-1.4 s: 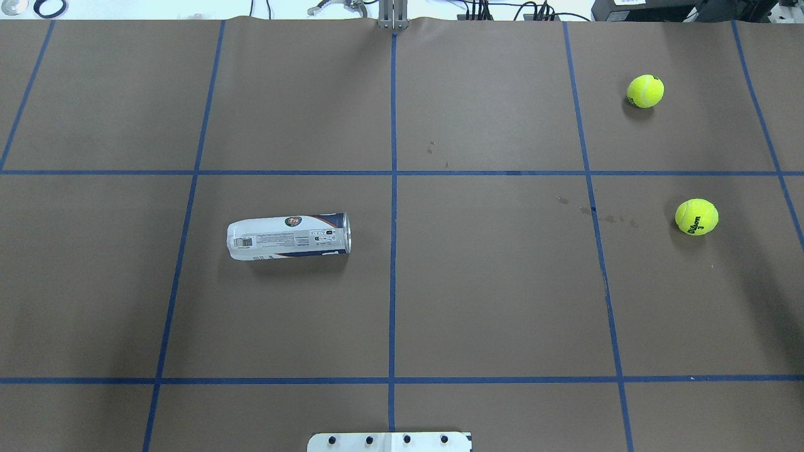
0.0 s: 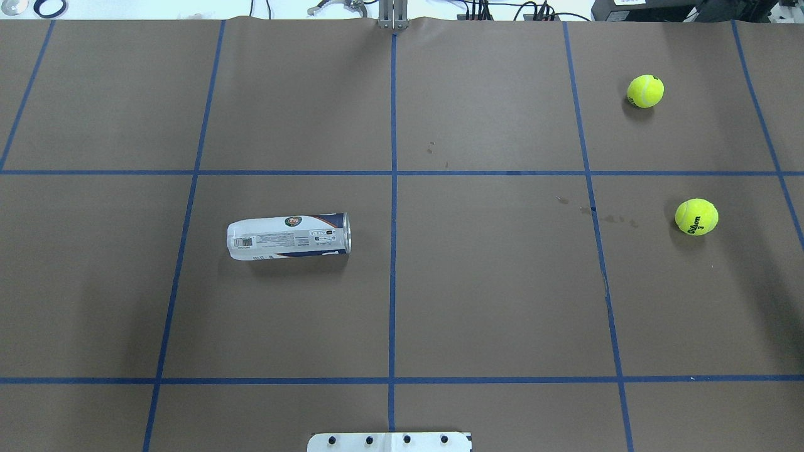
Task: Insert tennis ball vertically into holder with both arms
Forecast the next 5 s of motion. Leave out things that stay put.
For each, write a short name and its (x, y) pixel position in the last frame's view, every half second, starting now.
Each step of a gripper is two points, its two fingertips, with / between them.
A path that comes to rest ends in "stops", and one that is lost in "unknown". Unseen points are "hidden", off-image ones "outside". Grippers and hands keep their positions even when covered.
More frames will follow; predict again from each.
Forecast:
robot's left gripper: outside outside (30, 111)/(61, 135) (123, 114)/(145, 146) (193, 133)/(212, 169) (263, 153)/(276, 197) (305, 179)/(313, 223) (328, 187)/(337, 231) (336, 195)/(344, 238) (340, 208)/(346, 251) (340, 211)/(345, 254)

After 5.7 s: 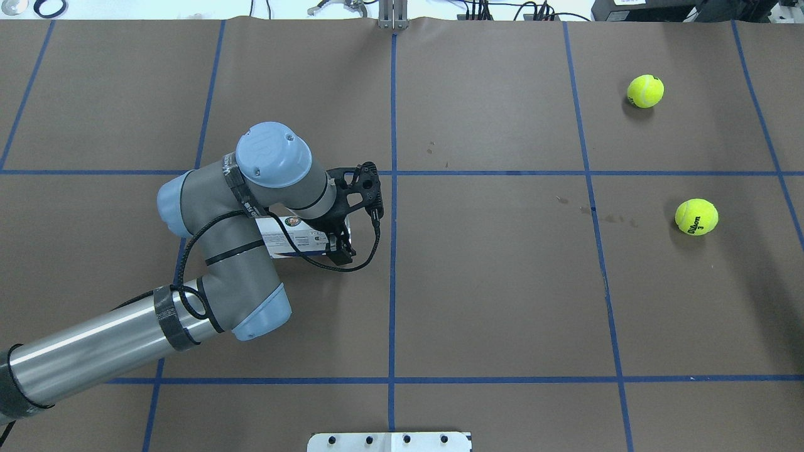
clear tennis ball can: (289, 236) (289, 236) (290, 235) (293, 232) (307, 223) (333, 213) (362, 203) (379, 188) (394, 184) (403, 191) (401, 196)
robot's left gripper: (345, 211)/(350, 254) (343, 212)/(348, 255) (343, 212)/(348, 254) (346, 213)/(350, 249) (360, 201)/(364, 239) (389, 177)/(397, 217) (402, 160)/(415, 198) (400, 136)/(417, 173) (394, 135)/(411, 172) (398, 144)/(416, 180) (395, 146)/(413, 181)

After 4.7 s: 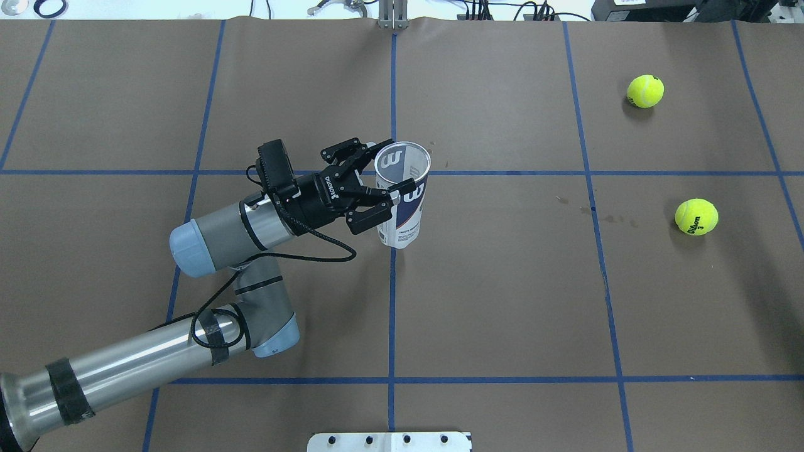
clear tennis ball can: (402, 195) (400, 198) (398, 201) (405, 219) stops
robot's left gripper: (396, 146)/(414, 181) (392, 149)/(410, 183) (391, 154)/(410, 188) (390, 156)/(411, 195) (390, 158)/(411, 198) (388, 159)/(409, 200) (382, 163)/(403, 203) (381, 161)/(401, 203) (377, 161)/(397, 204) (379, 162)/(401, 208) (386, 163)/(407, 210)

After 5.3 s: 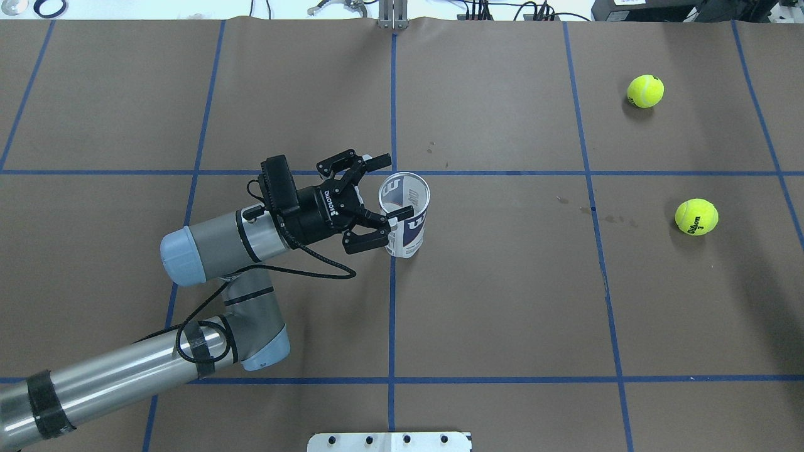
yellow Wilson tennis ball: (696, 217) (696, 217) (696, 217) (696, 217) (696, 217) (696, 217) (696, 217) (696, 217) (696, 217) (691, 215) (677, 202)
robot's right gripper: outside outside (793, 187)/outside (791, 188)/outside (791, 189)/outside (786, 191)/outside (759, 190)/(802, 186) (709, 202)/(752, 198) (684, 219)/(727, 215) (677, 218)/(708, 216) (667, 206)/(697, 204)

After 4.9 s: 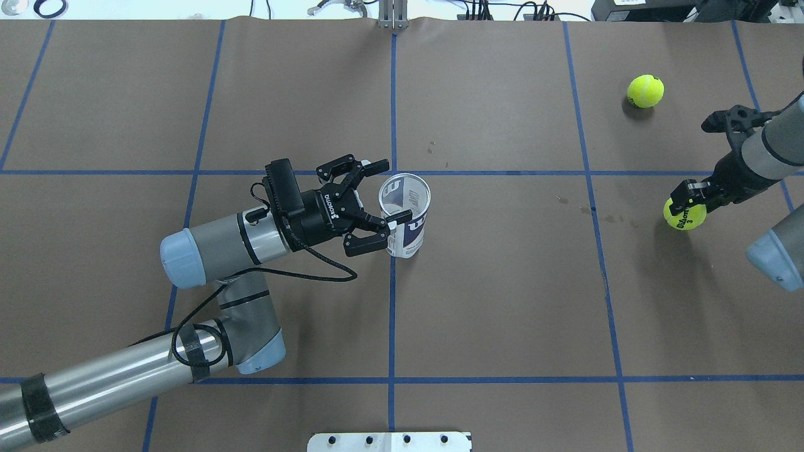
yellow Wilson tennis ball: (685, 212) (651, 168) (580, 144) (510, 139) (468, 148) (425, 158) (401, 171) (404, 191) (406, 219) (404, 236) (404, 237)
robot's right gripper: (671, 212)/(700, 210) (639, 171)/(672, 170) (566, 134)/(603, 140) (469, 131)/(508, 145) (403, 141)/(442, 158) (383, 148)/(422, 165) (380, 159)/(419, 175) (379, 159)/(424, 177) (373, 154)/(431, 178) (384, 152)/(442, 176) (459, 130)/(514, 151)

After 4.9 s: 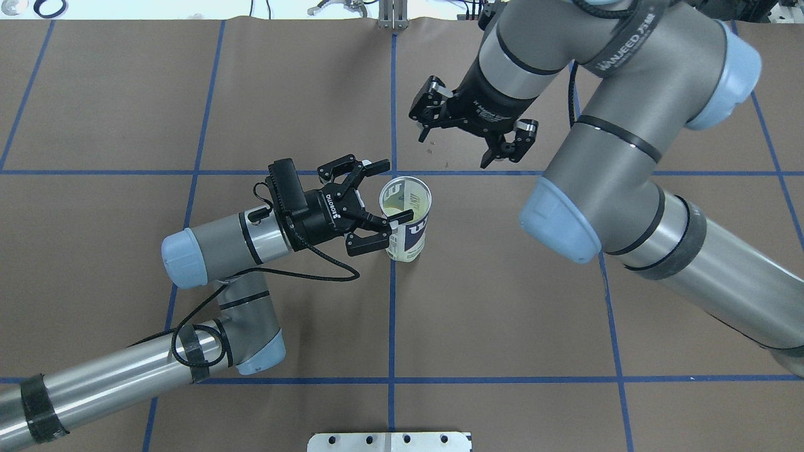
yellow tennis ball: hidden (646, 90) (646, 90) (646, 90) (646, 90) (646, 90) (646, 90) (646, 90) (643, 88) (635, 74) (626, 67)
robot's right gripper: (443, 135)/(498, 157) (506, 120)/(560, 137) (574, 111)/(627, 118) (641, 95)/(690, 95) (641, 89)/(686, 88) (632, 92)/(676, 94) (627, 95)/(669, 97) (623, 95)/(665, 96) (626, 95)/(656, 95) (616, 79)/(647, 80) (608, 72)/(640, 73)

